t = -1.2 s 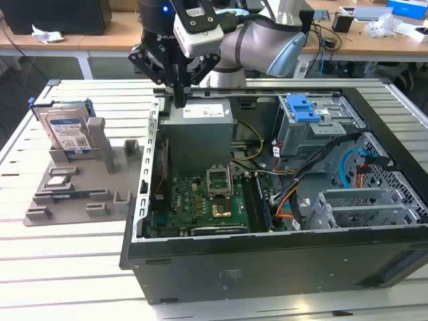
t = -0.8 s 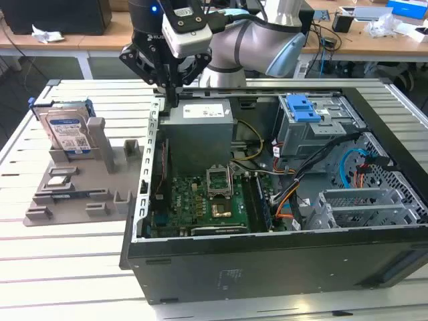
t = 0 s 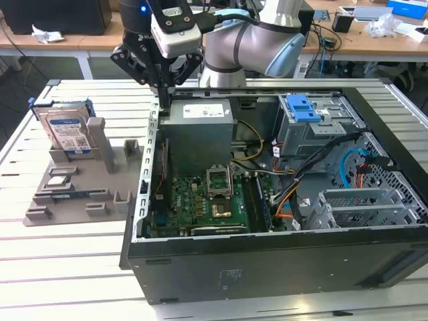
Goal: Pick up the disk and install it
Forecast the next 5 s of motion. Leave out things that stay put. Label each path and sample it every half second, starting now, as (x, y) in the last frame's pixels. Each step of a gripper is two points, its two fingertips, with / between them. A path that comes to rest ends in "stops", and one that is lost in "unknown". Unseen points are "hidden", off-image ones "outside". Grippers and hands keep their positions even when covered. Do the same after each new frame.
black two-finger gripper: (162, 108)/(168, 107) (155, 108)/(161, 107) (149, 108)/(155, 107) (143, 108)/(149, 107) (136, 108)/(142, 107) (131, 108)/(137, 107) (124, 109)/(130, 108) (118, 109)/(124, 108) (113, 109)/(119, 108) (108, 109)/(115, 108) (104, 109)/(110, 108)

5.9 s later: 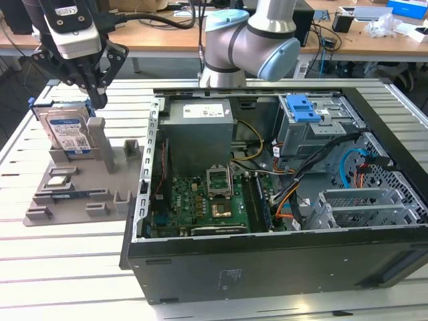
black two-finger gripper: (97, 109)/(103, 108) (95, 109)/(101, 108) (93, 109)/(99, 108) (90, 110)/(96, 108) (87, 110)/(93, 108) (84, 110)/(90, 108) (80, 110)/(86, 108) (75, 110)/(81, 108) (68, 110)/(74, 108) (61, 110)/(67, 108) (54, 110)/(60, 108)

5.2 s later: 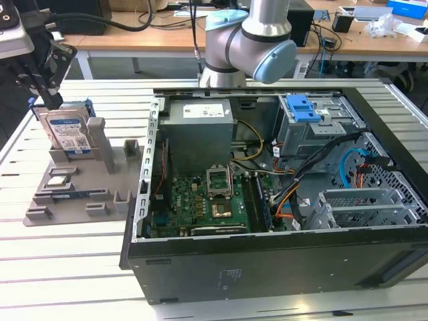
black two-finger gripper: (51, 110)/(58, 108) (45, 110)/(51, 109) (41, 110)/(47, 109) (37, 110)/(43, 109) (33, 111)/(39, 109) (29, 111)/(35, 109) (25, 111)/(31, 110) (21, 111)/(27, 110) (17, 110)/(23, 108) (13, 108)/(19, 107) (9, 107)/(15, 105)

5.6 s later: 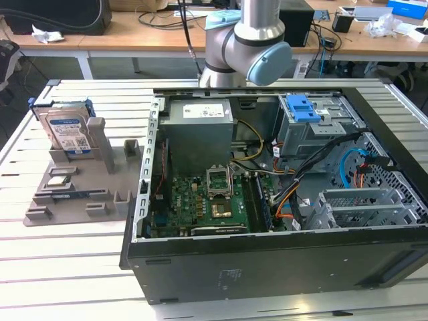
black two-finger gripper: (3, 105)/(9, 104) (5, 102)/(11, 101) (6, 99)/(12, 97) (7, 96)/(13, 94) stops

